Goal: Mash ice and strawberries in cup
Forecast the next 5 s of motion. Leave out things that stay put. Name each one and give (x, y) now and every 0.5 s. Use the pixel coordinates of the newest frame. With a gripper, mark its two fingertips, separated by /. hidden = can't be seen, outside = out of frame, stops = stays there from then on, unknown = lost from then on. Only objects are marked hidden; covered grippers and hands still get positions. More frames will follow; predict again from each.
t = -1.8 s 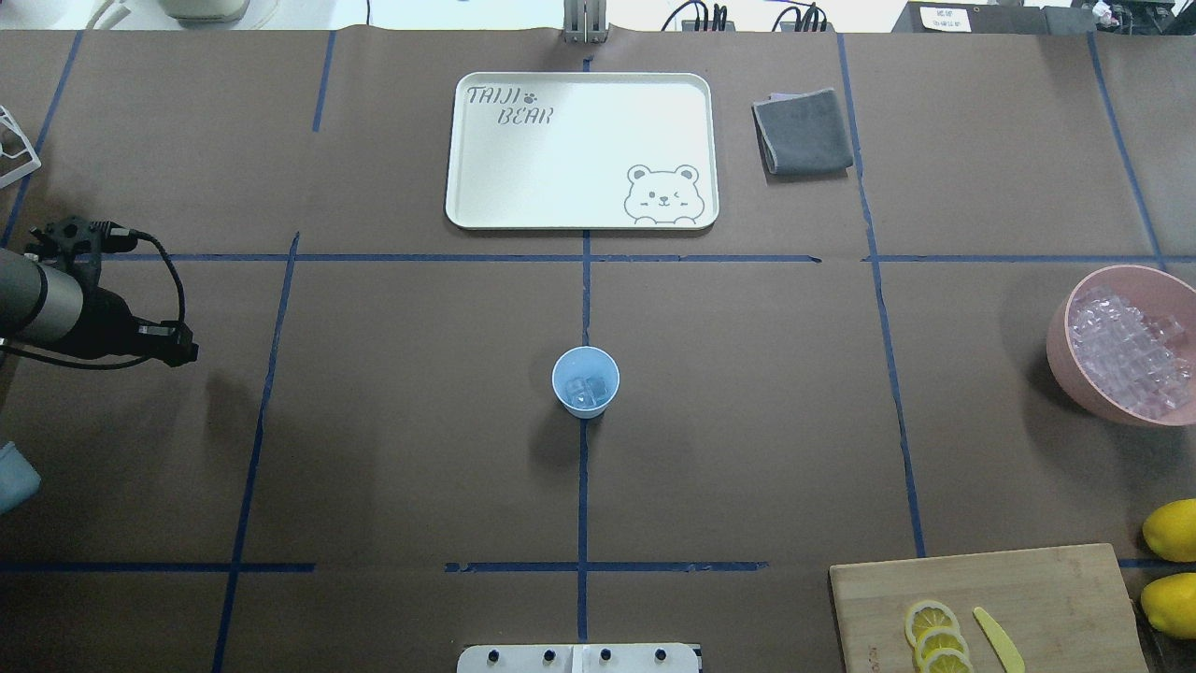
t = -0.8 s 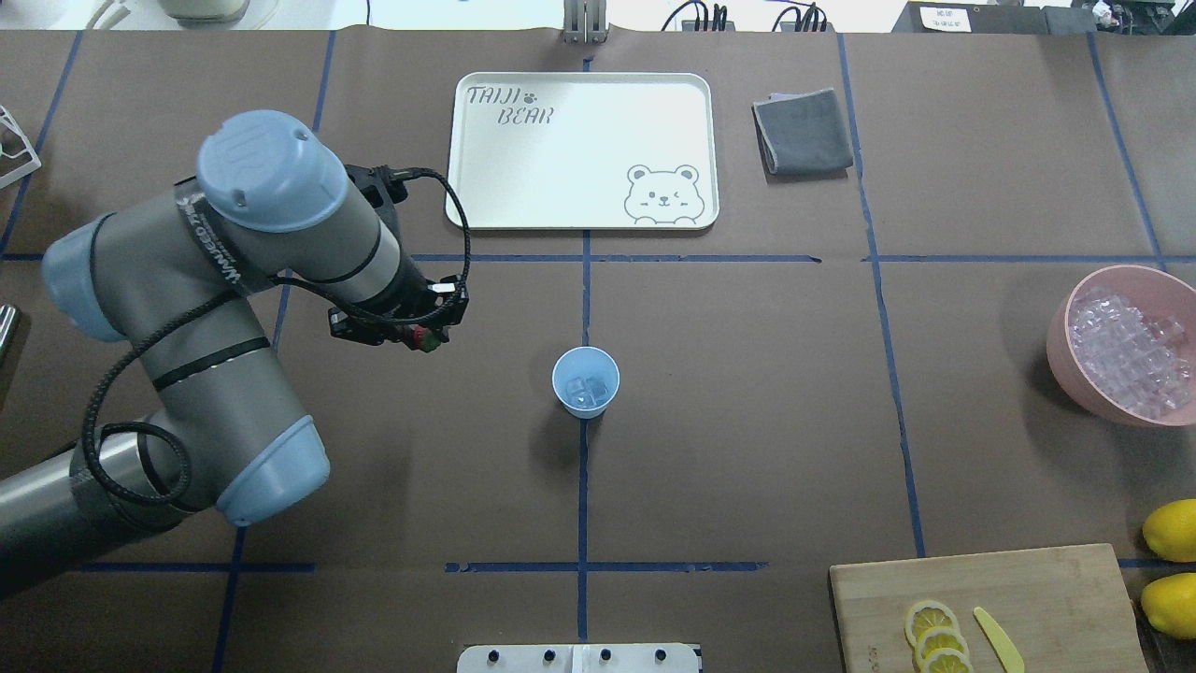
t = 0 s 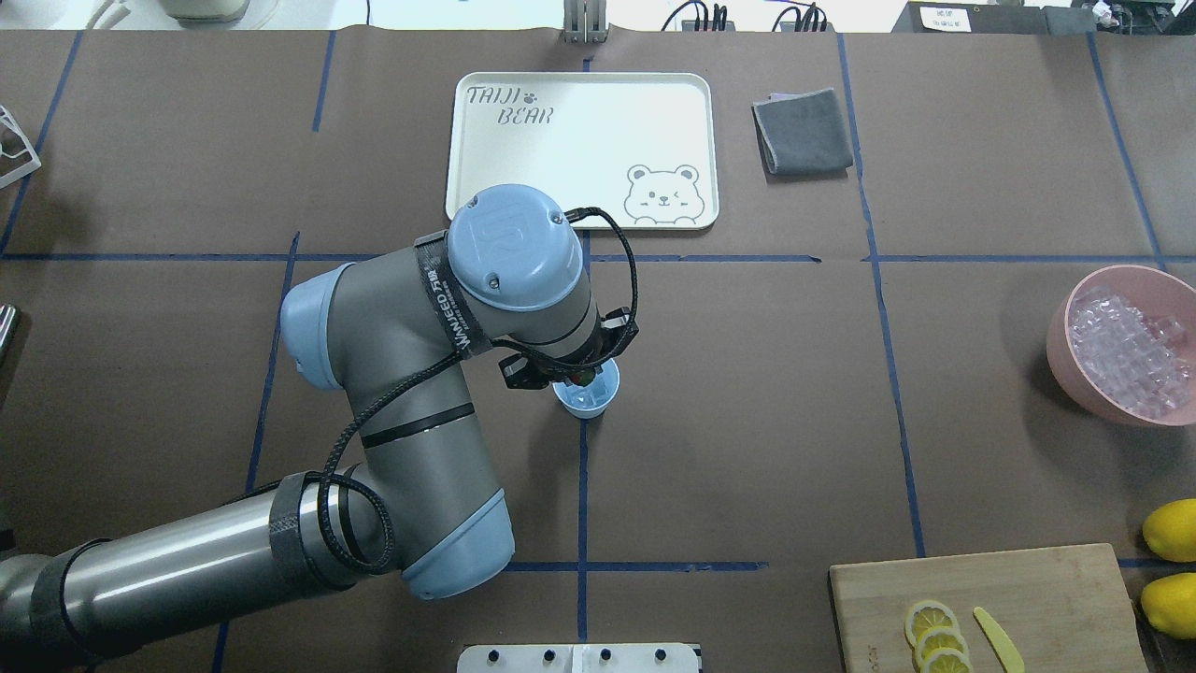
robot's left gripper: (570, 378)/(595, 367) (558, 386)/(612, 364) (467, 384)/(544, 368) (229, 325)/(310, 333) outside/(40, 279) outside outside outside outside/(15, 327) outside/(28, 339) outside/(28, 345)

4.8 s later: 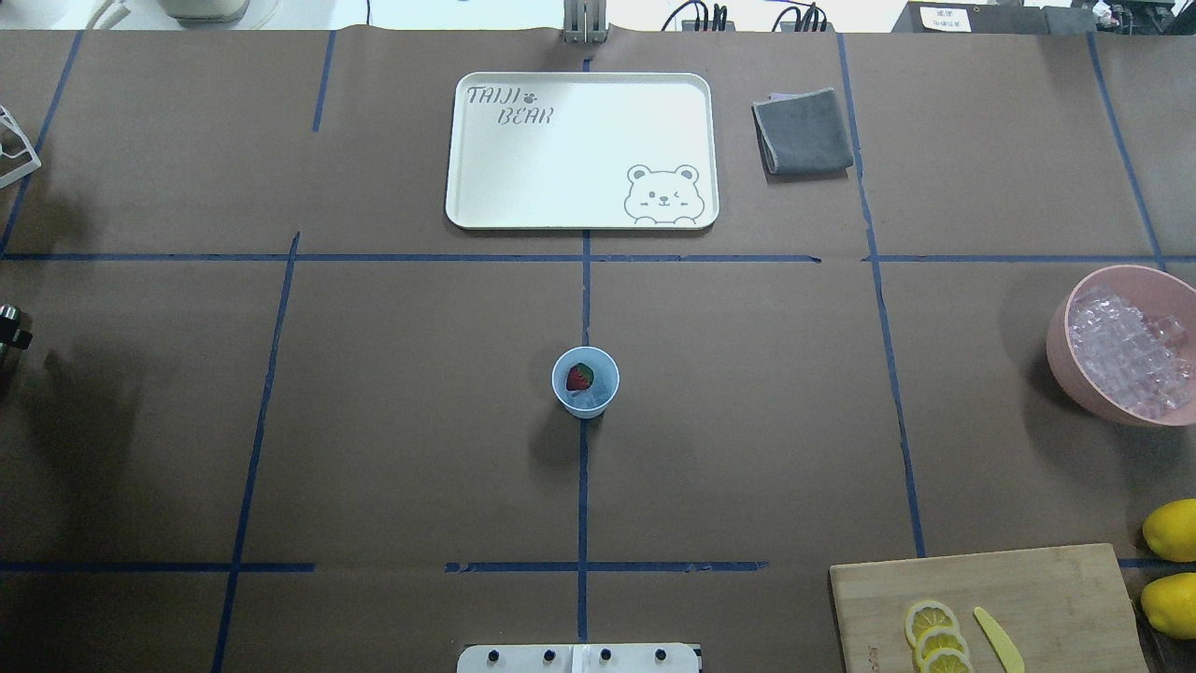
steel muddler with black tip: (4, 333) (6, 338) (8, 342) (39, 328) (175, 272) (349, 266) (454, 282) (559, 299) (586, 351) (596, 360) (598, 350)
robot's left gripper: outside/(30, 343) outside/(28, 346) (11, 341)/(29, 344) (54, 294)/(70, 299) (204, 213)/(215, 226) (396, 226)/(403, 241) (531, 265)/(541, 286) (571, 257)/(583, 282) (598, 318)/(610, 346) (611, 325)/(624, 352) (613, 311)/(627, 337)

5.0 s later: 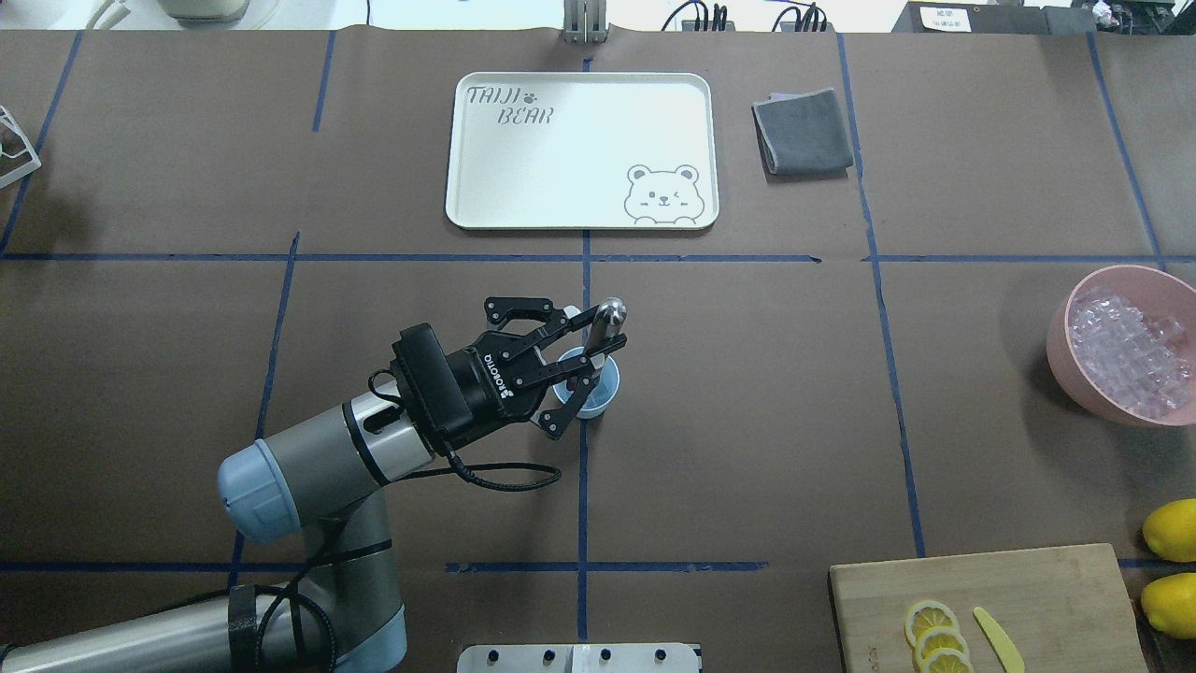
steel muddler with black tip: (598, 350) (600, 350) (602, 351) (603, 351) (621, 325) (598, 321) (527, 329) (383, 343) (223, 351) (102, 362) (44, 367)
robot's left gripper: (613, 311)/(627, 337) (604, 318)/(618, 342) (607, 336)/(620, 359) (620, 317)/(635, 341) (652, 271)/(670, 299) (637, 280)/(657, 303) (548, 290)/(569, 308) (417, 281)/(437, 298) (250, 301)/(272, 314) (104, 312)/(131, 320) (65, 317)/(91, 323)

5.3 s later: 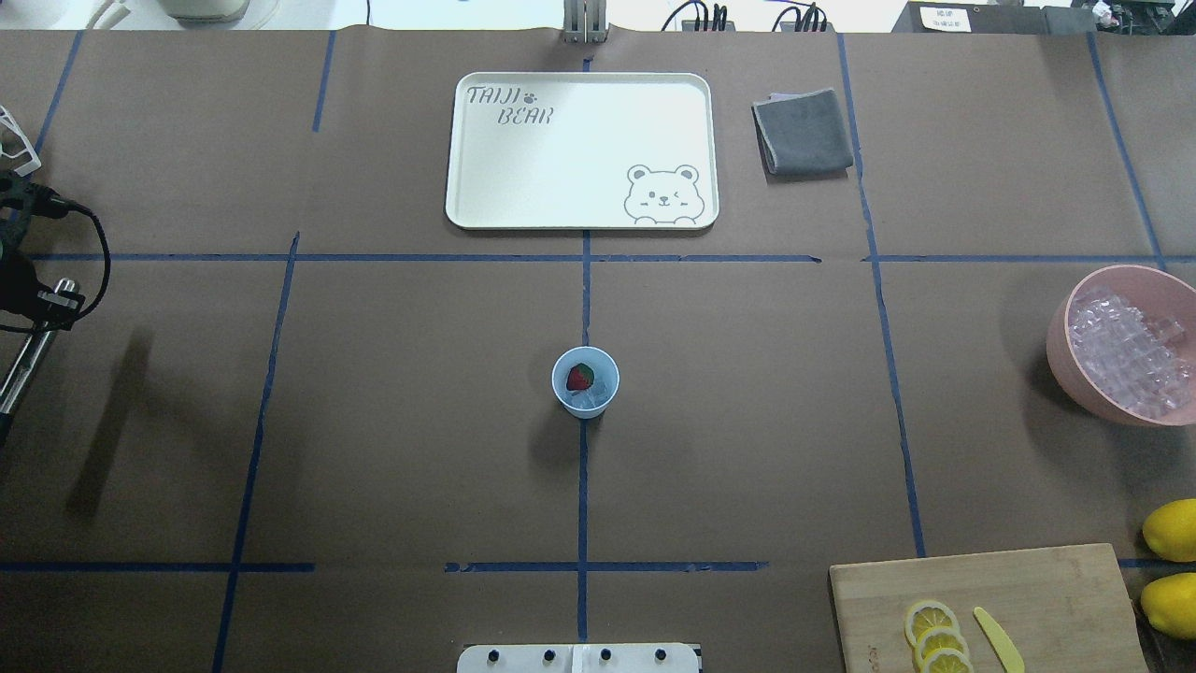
steel muddler with black tip: (30, 366) (14, 346) (6, 348) (13, 368) stops
robot's left gripper: (49, 317)/(73, 323) (18, 321)/(42, 326) (2, 322)/(27, 327) outside/(43, 322) outside outside outside outside outside outside outside

